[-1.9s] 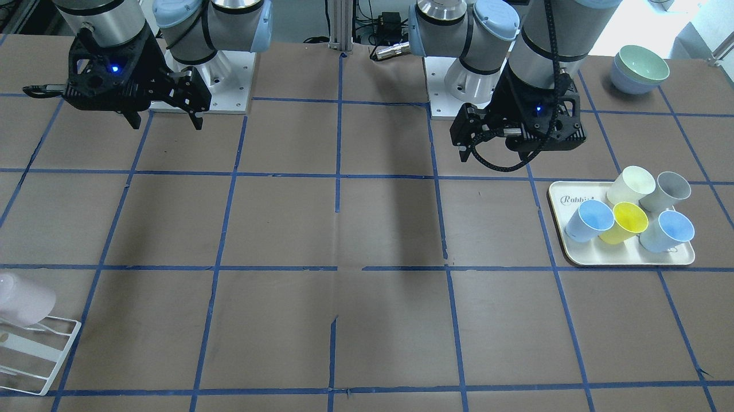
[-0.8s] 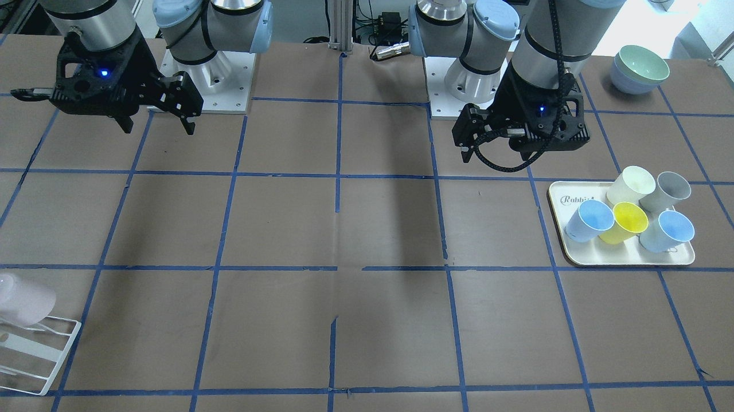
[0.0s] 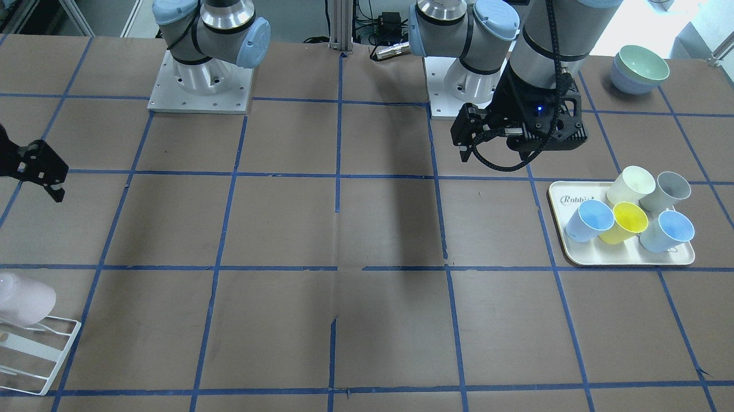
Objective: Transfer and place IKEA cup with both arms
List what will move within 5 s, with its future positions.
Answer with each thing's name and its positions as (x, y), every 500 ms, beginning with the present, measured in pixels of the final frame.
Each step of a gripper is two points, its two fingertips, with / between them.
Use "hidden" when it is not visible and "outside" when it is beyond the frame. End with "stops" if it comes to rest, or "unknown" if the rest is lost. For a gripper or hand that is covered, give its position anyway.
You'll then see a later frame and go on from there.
pale pink cup: (21, 299) (21, 299) (21, 299) (21, 299) (21, 300) (22, 301) (23, 299) (19, 297) (8, 297) (2, 294) (36, 267)
robot's right gripper: (64, 201)/(0, 205) (30, 242)/outside (34, 269)/outside (37, 284)/outside (45, 289)/outside (45, 291)/outside (39, 292)/outside (43, 283)/(1, 292) (32, 279)/outside outside outside

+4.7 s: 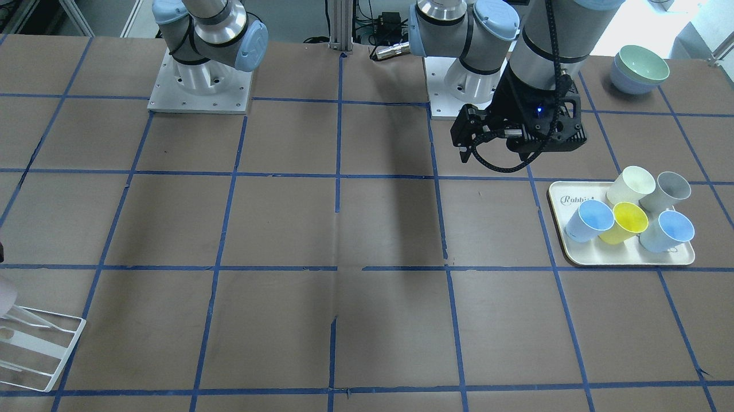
pale pink cup: (0, 293) (57, 253) (113, 212) (172, 171) (239, 126) (292, 93) (317, 86) (332, 81) (333, 80) (333, 80) (342, 95)
robot's left gripper: (518, 158)/(466, 159) (514, 161)/(465, 160) (511, 169)/(472, 163) (485, 172)/(462, 160) (445, 166)/(439, 140) (402, 127)/(409, 76) (373, 101)/(382, 42) (349, 86)/(353, 29) (342, 77)/(343, 40) (339, 60)/(339, 57) (339, 60)/(339, 57)
robot's right gripper: outside outside (91, 185)/(47, 206) (218, 146)/(192, 172) (265, 88)/(257, 120) (295, 83)/(294, 108) (318, 77)/(315, 101) (326, 74)/(323, 97) (326, 74)/(323, 97) (326, 73)/(322, 97) (305, 75)/(304, 107)

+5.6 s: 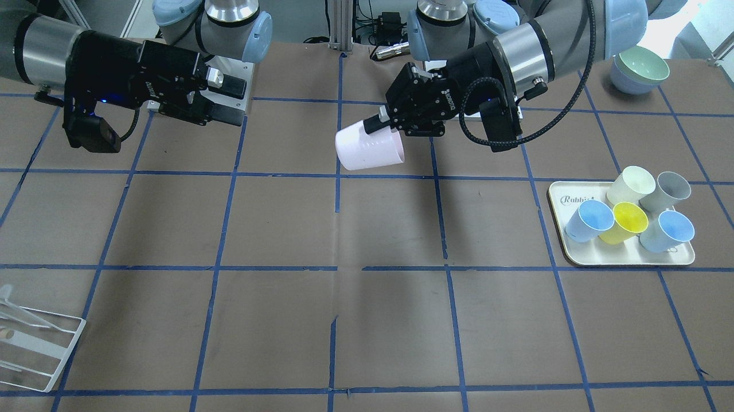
pale pink cup: (369, 147) (464, 159) (553, 171) (576, 174) (589, 177) (587, 182) (585, 186) (583, 188) stops
robot's left gripper: (362, 125)/(361, 124) (446, 173)/(444, 172) (538, 166)/(536, 166) (574, 169)/(572, 169) (575, 174)/(573, 175) (567, 178)/(565, 178) (572, 182)/(571, 182) (575, 187)/(573, 187) (571, 190)/(569, 191) (576, 191)/(566, 192) (599, 183)/(562, 187)
robot's right gripper: (249, 98)/(247, 122) (236, 124)/(208, 134) (214, 131)/(166, 127) (202, 129)/(149, 120) (203, 136)/(151, 126) (201, 143)/(149, 134) stops

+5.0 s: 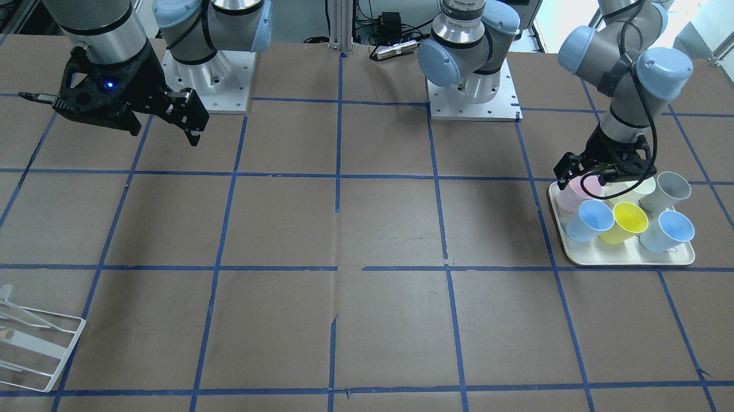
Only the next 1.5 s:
robot's left gripper: (598, 184)/(561, 188) (601, 168)/(559, 168) (559, 147)/(512, 150) (515, 141)/(464, 142)

